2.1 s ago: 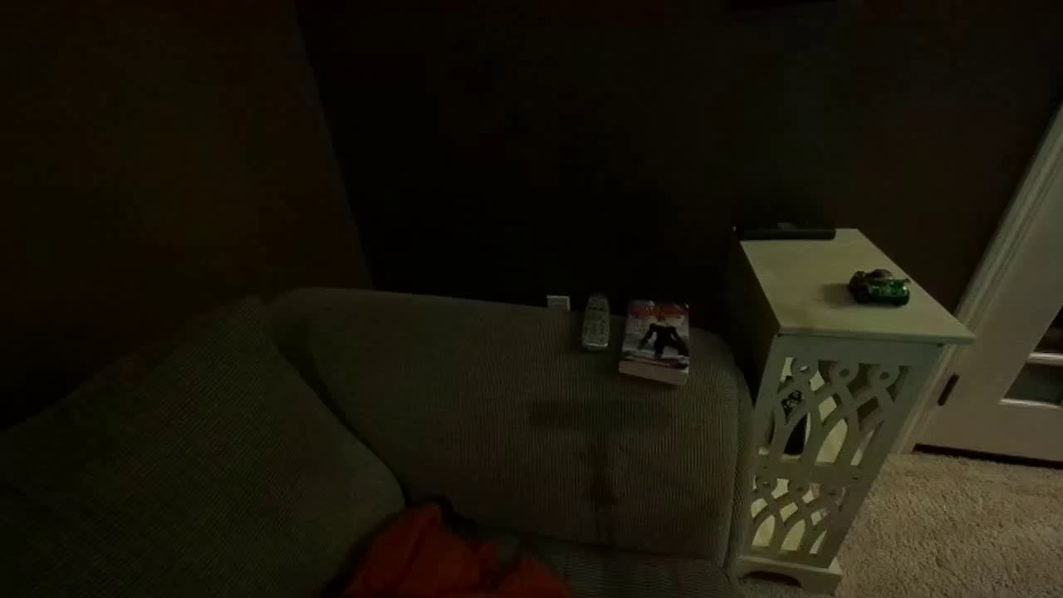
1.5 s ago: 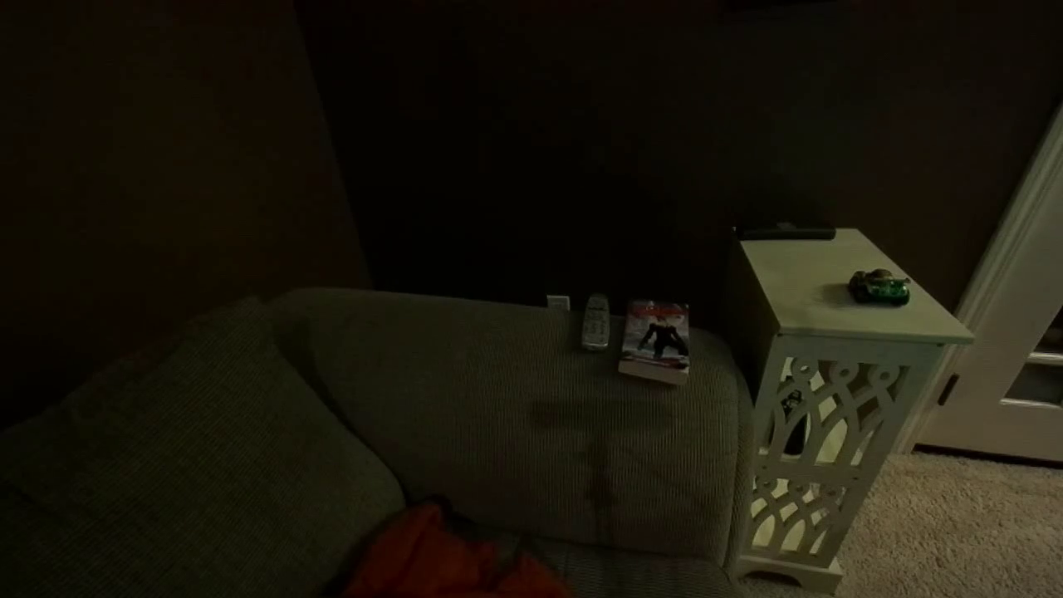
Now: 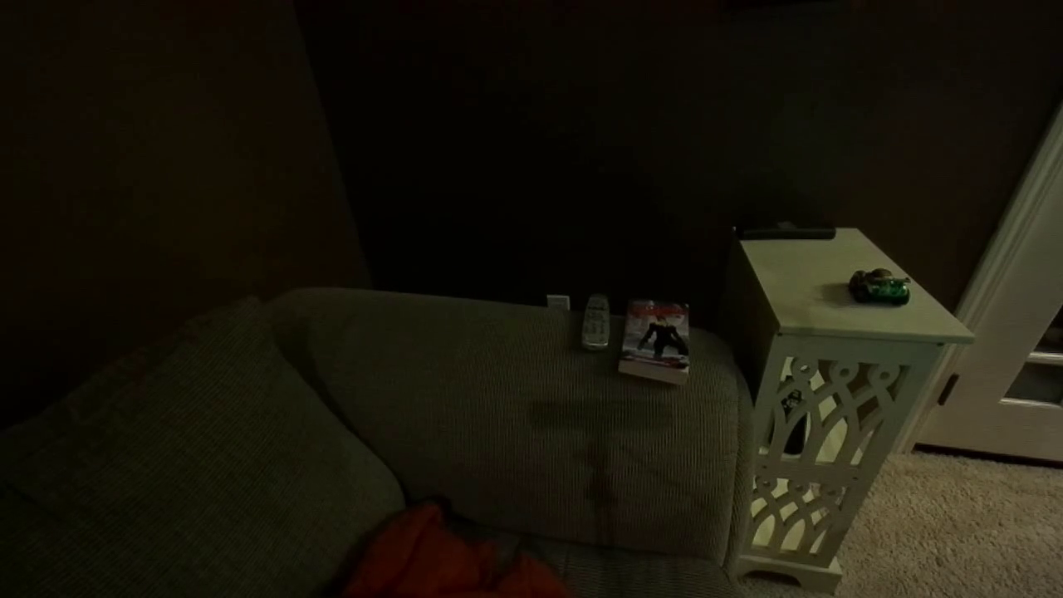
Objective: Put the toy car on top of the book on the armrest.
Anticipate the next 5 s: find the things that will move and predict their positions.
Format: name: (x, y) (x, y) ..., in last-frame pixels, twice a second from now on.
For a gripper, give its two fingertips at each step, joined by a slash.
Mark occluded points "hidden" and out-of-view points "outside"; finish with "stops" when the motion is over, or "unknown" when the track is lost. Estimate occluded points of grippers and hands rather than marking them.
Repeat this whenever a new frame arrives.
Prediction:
gripper: outside outside outside outside outside (1056, 118)/(1003, 113) outside/(1045, 91) (1051, 108)/(975, 94) (1022, 190)/(943, 186) (1005, 200)/(930, 199) (947, 251)/(884, 254)

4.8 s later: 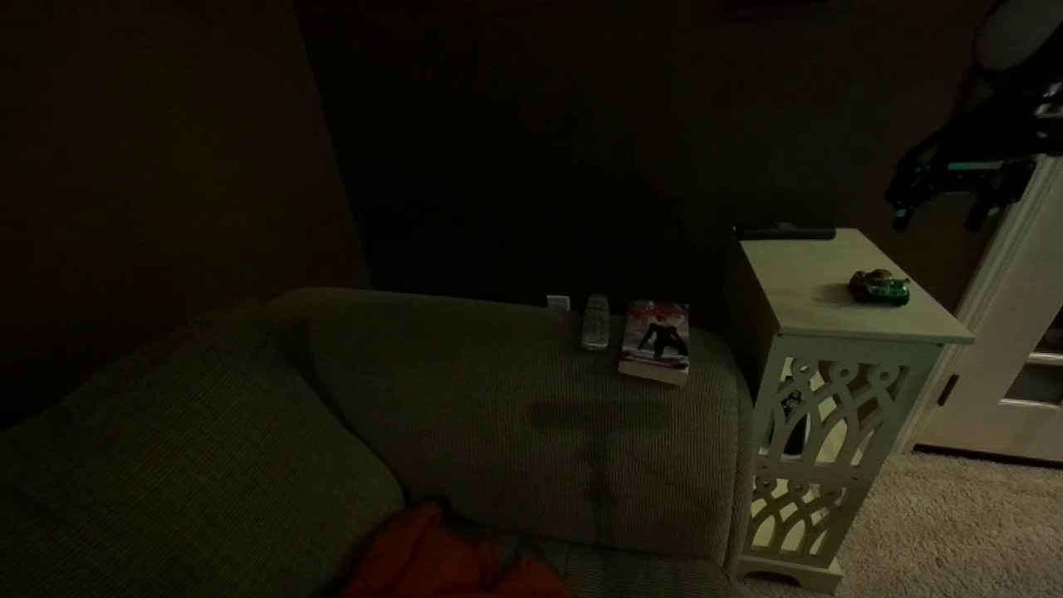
green toy car: (879, 287) (879, 287) (879, 287) (850, 306) (820, 325) (780, 324) (732, 311) (686, 290) (672, 293) (662, 308) (658, 312)
gripper: (967, 229)/(900, 230) (930, 269)/(869, 270) (908, 281)/(858, 281) (904, 282)/(867, 281) (853, 312)/(820, 317) (803, 316)/(778, 327) (753, 311)/(735, 324) (693, 277)/(678, 291) (684, 281)/(668, 293) (670, 297)/(655, 308) (665, 301)/(647, 313)

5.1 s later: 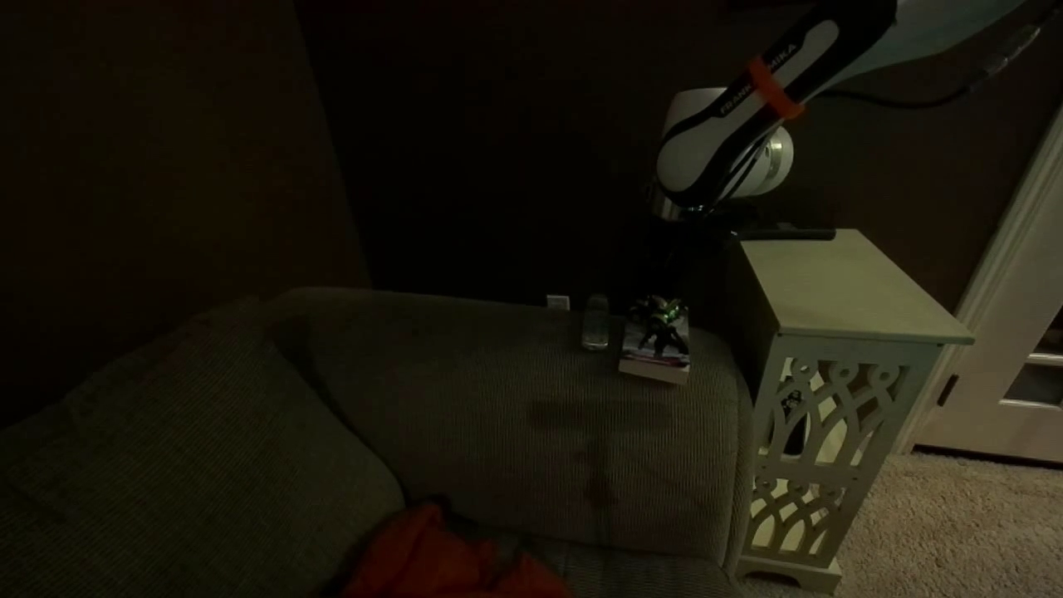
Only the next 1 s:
gripper: (667, 299)/(646, 314) (662, 298)/(639, 315) (665, 244)/(639, 268)

